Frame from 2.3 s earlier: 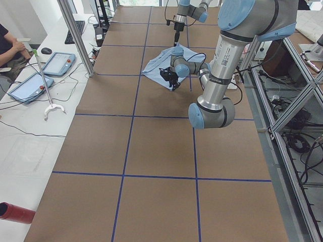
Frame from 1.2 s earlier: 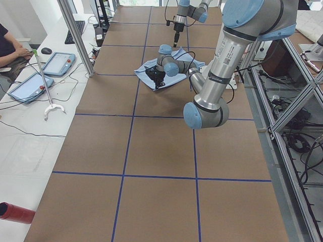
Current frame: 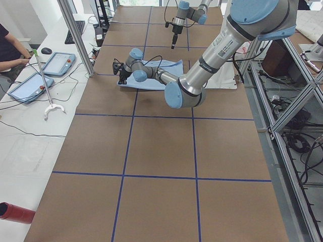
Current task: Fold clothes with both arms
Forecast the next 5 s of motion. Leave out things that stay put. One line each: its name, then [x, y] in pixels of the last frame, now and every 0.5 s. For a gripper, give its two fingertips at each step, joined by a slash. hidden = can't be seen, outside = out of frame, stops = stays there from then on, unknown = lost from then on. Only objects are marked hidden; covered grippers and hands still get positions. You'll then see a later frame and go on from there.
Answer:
robot's left gripper: [120, 84]/[120, 84] [116, 86]/[116, 85] [117, 90]/[117, 82] [130, 85]/[129, 74] [142, 78]/[140, 68] [143, 78]/[142, 67] [146, 79]/[144, 68] [148, 79]/[147, 69] stops
robot's right gripper: [172, 49]/[173, 47] [172, 50]/[173, 48] [171, 55]/[171, 52] [171, 59]/[170, 54] [172, 65]/[170, 58] [175, 67]/[172, 60] [175, 66]/[172, 59] [172, 63]/[170, 55] [171, 58]/[169, 51] [161, 59]/[159, 51] [155, 64]/[152, 55]

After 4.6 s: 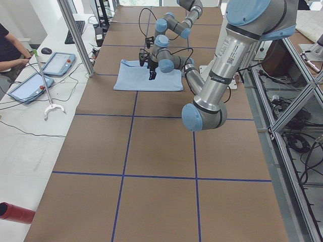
robot's left gripper: [150, 80]/[148, 69] [150, 80]/[148, 69] [150, 80]/[148, 69] [150, 80]/[148, 69] [150, 79]/[148, 69] [150, 79]/[149, 69] [151, 79]/[149, 68] [155, 79]/[152, 69] [171, 84]/[165, 75] [182, 91]/[175, 84] [184, 92]/[178, 85]
robot's right gripper: [158, 60]/[156, 53] [155, 64]/[152, 56] [155, 65]/[153, 57] [155, 66]/[153, 57] [156, 66]/[154, 58] [153, 62]/[151, 54] [151, 59]/[149, 51] [150, 54]/[148, 47] [158, 49]/[157, 43] [161, 49]/[160, 43] [161, 49]/[161, 44]

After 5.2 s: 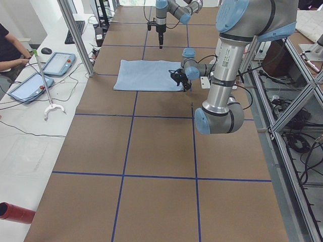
robot's left gripper: [184, 92]/[178, 86] [182, 90]/[180, 88] [182, 88]/[182, 88] [184, 85]/[184, 85] stops
robot's right gripper: [161, 49]/[161, 44] [161, 49]/[161, 44] [161, 49]/[161, 44] [166, 53]/[166, 47] [174, 60]/[177, 54] [178, 63]/[183, 58] [179, 65]/[184, 59] [179, 66]/[184, 61] stops

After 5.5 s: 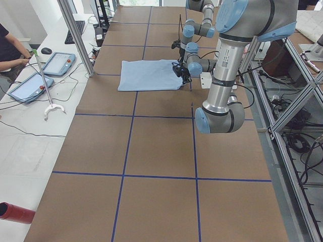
light blue shirt: [151, 76] [156, 75] [161, 75] [165, 76] [165, 76] [161, 77] [158, 77] [156, 77] stops
robot's left gripper: [184, 84]/[184, 84] [184, 83]/[184, 83] [191, 80]/[191, 80] [202, 78]/[202, 78] [190, 77]/[190, 76] [171, 77]/[170, 77] [162, 79]/[161, 79] [144, 82]/[144, 81] [132, 89]/[130, 84] [126, 93]/[124, 83] [108, 113]/[111, 101]
robot's right gripper: [181, 66]/[181, 66] [180, 65]/[180, 65] [185, 61]/[186, 61] [195, 58]/[195, 58] [184, 60]/[184, 60] [168, 60]/[168, 60] [160, 60]/[160, 60] [145, 64]/[146, 64] [132, 61]/[137, 59] [127, 50]/[133, 47] [130, 32]/[132, 28]

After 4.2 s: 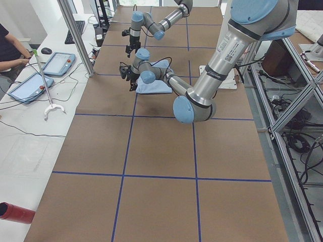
robot's left gripper: [130, 91]/[128, 82] [120, 98]/[120, 87] [100, 125]/[106, 113] [99, 162]/[110, 148] [118, 185]/[129, 169] [125, 193]/[135, 176] [132, 176]/[138, 159] [136, 170]/[142, 153] stops
robot's right gripper: [129, 58]/[136, 55] [127, 44]/[132, 40] [133, 24]/[134, 20] [149, 11]/[148, 7] [158, 2]/outside outside [159, 1]/outside stops

